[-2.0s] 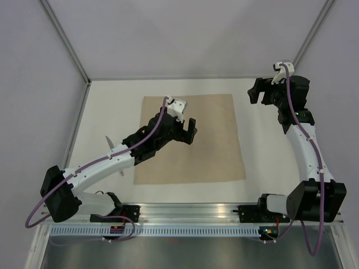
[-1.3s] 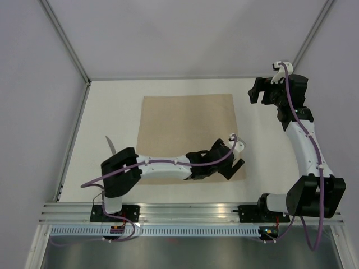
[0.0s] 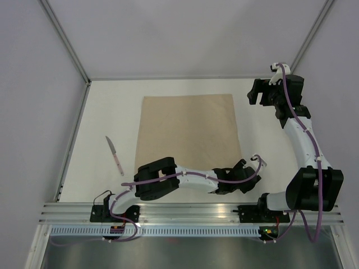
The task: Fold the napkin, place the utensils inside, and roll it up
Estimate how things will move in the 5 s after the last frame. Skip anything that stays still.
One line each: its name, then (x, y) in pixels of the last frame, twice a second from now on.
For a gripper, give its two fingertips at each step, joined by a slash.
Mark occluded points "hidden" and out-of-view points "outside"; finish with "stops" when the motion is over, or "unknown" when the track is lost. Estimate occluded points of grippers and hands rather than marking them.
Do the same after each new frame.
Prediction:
beige cloth napkin: (189, 140) (190, 140) (191, 142) (193, 144) (189, 140) (184, 135) (180, 132) (178, 130) stops
robot's left gripper: (241, 173)/(250, 183) (244, 175)/(247, 178) (246, 179)/(246, 179) (248, 180)/(248, 180) (229, 137)/(229, 137) (196, 108)/(196, 108) (178, 98)/(178, 98) (173, 95)/(173, 95) (168, 90)/(168, 90) stops

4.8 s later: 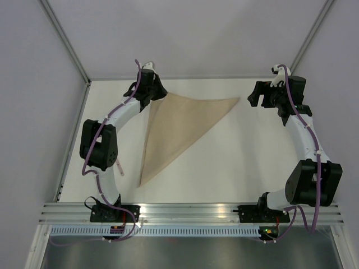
robot's left gripper: (166, 92)/(166, 92) (165, 90)/(165, 90) (163, 90)/(163, 90) (163, 96)/(163, 96) (158, 99)/(164, 97) (150, 106)/(159, 102) (122, 147)/(130, 138) (112, 160)/(119, 151) (114, 157)/(119, 153) stops
robot's right gripper: (249, 98)/(266, 97) (249, 98)/(266, 97) (249, 98)/(266, 98) (249, 99)/(265, 99) (248, 100)/(265, 99) (237, 104)/(252, 102) (223, 115)/(236, 110) (228, 120)/(240, 115) (233, 121)/(245, 117) (235, 122)/(247, 118) (235, 123)/(247, 119)

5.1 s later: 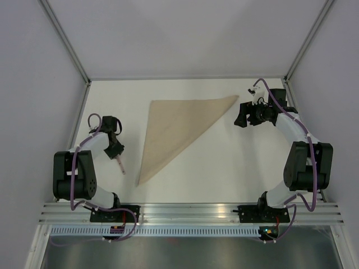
pink-handled knife: (117, 155) (121, 131) (178, 109) (193, 127) (192, 135) (191, 137) stops
robot's left gripper: (115, 157)/(119, 154) (120, 142)/(120, 142) (180, 116)/(180, 116) (192, 129)/(192, 129) (191, 136)/(191, 136) (190, 138)/(190, 138) stops
robot's right gripper: (235, 123)/(247, 119) (236, 122)/(248, 119) (239, 114)/(251, 111) (240, 114)/(252, 110) (240, 114)/(253, 110) (240, 114)/(253, 111) (240, 114)/(252, 111) (239, 115)/(252, 112) (238, 114)/(250, 112) (236, 111)/(247, 114) (236, 102)/(246, 108)

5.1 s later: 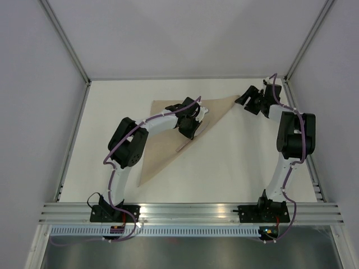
robot's left gripper: (192, 139)/(192, 139) (194, 139)/(194, 139) (195, 139)/(195, 139) (195, 140)/(195, 140) (195, 140)/(195, 140) (195, 139)/(195, 139) (196, 139)/(196, 139) (196, 139)/(196, 139) (195, 137)/(199, 140) (190, 132)/(198, 136) (172, 108)/(180, 108)
robot's right gripper: (236, 101)/(245, 107) (231, 100)/(238, 106) (235, 99)/(241, 105) (238, 100)/(241, 103) (239, 102)/(240, 102) (239, 102)/(240, 102) (239, 102)/(239, 102) (239, 101)/(239, 101) (236, 92)/(237, 92) (231, 89)/(231, 89) (208, 98)/(208, 98)

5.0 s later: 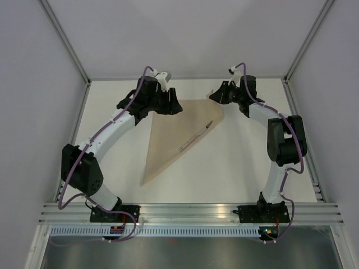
robot's left gripper: (173, 108)/(182, 109) (162, 103)/(170, 103) (161, 105)/(170, 105) (161, 109)/(169, 109) (132, 92)/(141, 88) (123, 93)/(133, 89) (123, 97)/(133, 92) (124, 100)/(133, 95) stops
robot's right gripper: (210, 97)/(210, 97) (181, 131)/(181, 131) (182, 143)/(182, 142) (179, 148)/(180, 143) (165, 166)/(165, 159) (156, 191)/(155, 185) (149, 189)/(148, 181) (146, 188)/(145, 180) (144, 189)/(142, 181) (142, 184)/(142, 183) (143, 177)/(143, 177)

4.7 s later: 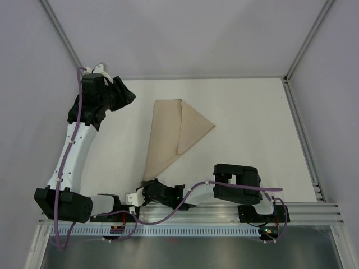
beige cloth napkin: (173, 133) (174, 133) (176, 131) (178, 127) (179, 125) stops
robot's left gripper: (125, 100)/(134, 96) (126, 100)/(135, 95) (129, 100)/(137, 95) (132, 101)/(141, 97) (135, 102)/(143, 98) (137, 101)/(144, 97) (137, 101)/(145, 97) (138, 102)/(145, 98) (140, 105)/(147, 101) (147, 116)/(153, 113) (162, 119)/(168, 119)
robot's right gripper: (141, 182)/(141, 181) (145, 171)/(145, 171) (159, 143)/(159, 143) (184, 120)/(184, 120) (192, 115)/(192, 115) (191, 110)/(191, 110) (180, 116)/(180, 116) (183, 114)/(183, 114) (194, 112)/(194, 112) (201, 119)/(201, 119) (207, 120)/(207, 120)

